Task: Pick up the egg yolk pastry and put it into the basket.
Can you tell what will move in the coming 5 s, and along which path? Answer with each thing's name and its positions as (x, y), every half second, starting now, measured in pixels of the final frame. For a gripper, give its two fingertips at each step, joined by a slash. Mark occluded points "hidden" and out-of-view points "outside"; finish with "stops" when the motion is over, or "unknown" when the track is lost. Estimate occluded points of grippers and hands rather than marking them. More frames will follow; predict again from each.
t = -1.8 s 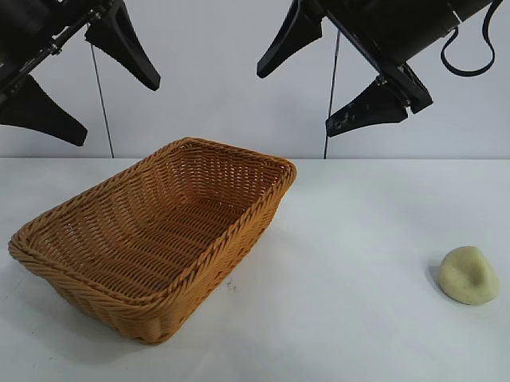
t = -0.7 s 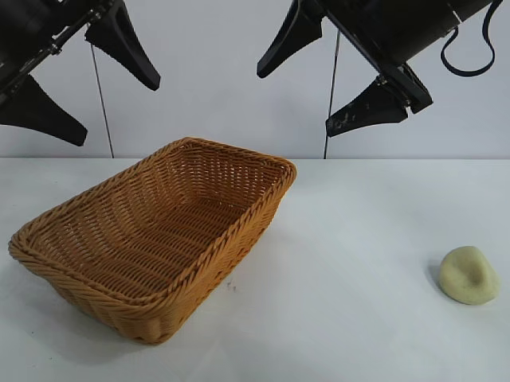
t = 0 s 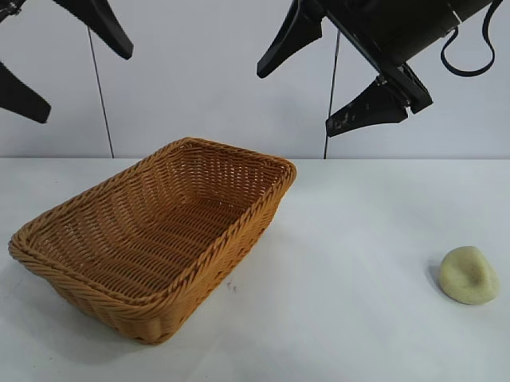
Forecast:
wicker basket: (153, 237) (153, 237) (153, 237) (153, 237) (153, 237) (153, 237) (155, 237) (164, 239) (173, 240) (177, 239) (193, 240)
left gripper: (129, 56)/(46, 119) (87, 102)/(16, 148) (59, 129)/(0, 171) (53, 135)/(0, 189) (88, 179)/(7, 254) (115, 240)/(30, 319) (108, 264)/(35, 337) (98, 272)/(53, 323) (88, 279)/(70, 309) (82, 270)/(69, 289) (90, 249)/(70, 253)

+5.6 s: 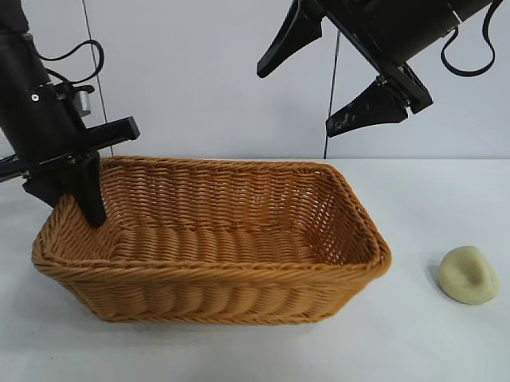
wicker basket: (212, 240) (225, 253) stops
left gripper: (98, 225)/(70, 213) (115, 240)/(85, 229) (138, 236)/(74, 243) (150, 194)/(71, 215) (118, 145)/(37, 155) (49, 126)/(7, 130) (2, 122)/(0, 127) outside outside outside outside
right gripper: (260, 75)/(328, 133) (260, 75)/(328, 133) (260, 75)/(328, 133) (260, 75)/(328, 133) (260, 75)/(328, 133) (260, 75)/(328, 134) (260, 75)/(328, 134) (260, 75)/(328, 134) (259, 76)/(328, 135) (263, 73)/(333, 129) (363, 86)/(442, 113)

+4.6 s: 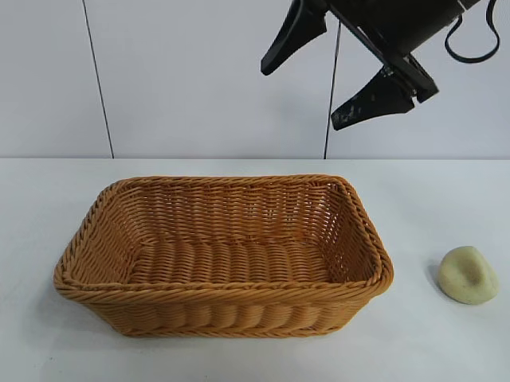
pale yellow egg yolk pastry: (469, 275) (469, 275) (469, 275) (469, 275) (469, 275) (471, 231) (454, 141) (345, 125) (251, 191) (231, 260) (231, 262)
right gripper: (264, 72)/(334, 127) (377, 87)/(456, 112) (441, 117)/(508, 126) (436, 223)/(508, 228) (447, 273)/(499, 275) (458, 244)/(496, 235) (440, 153)/(479, 139) (332, 140)/(370, 121) (240, 206)/(273, 187) (204, 256)/(253, 248) (192, 188)/(269, 173)

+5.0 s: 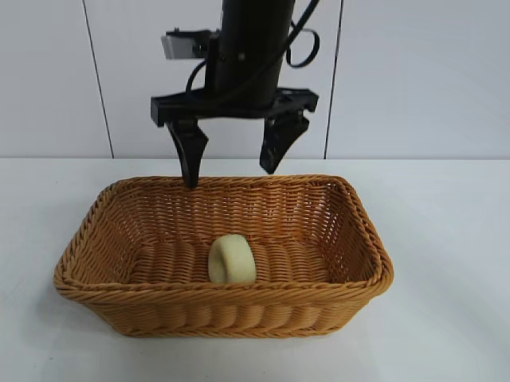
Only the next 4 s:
right gripper: (192, 188)/(269, 173) (254, 114)/(326, 109) (355, 86)/(425, 86) (407, 97)/(480, 98) (472, 146)/(508, 146) outside outside outside outside

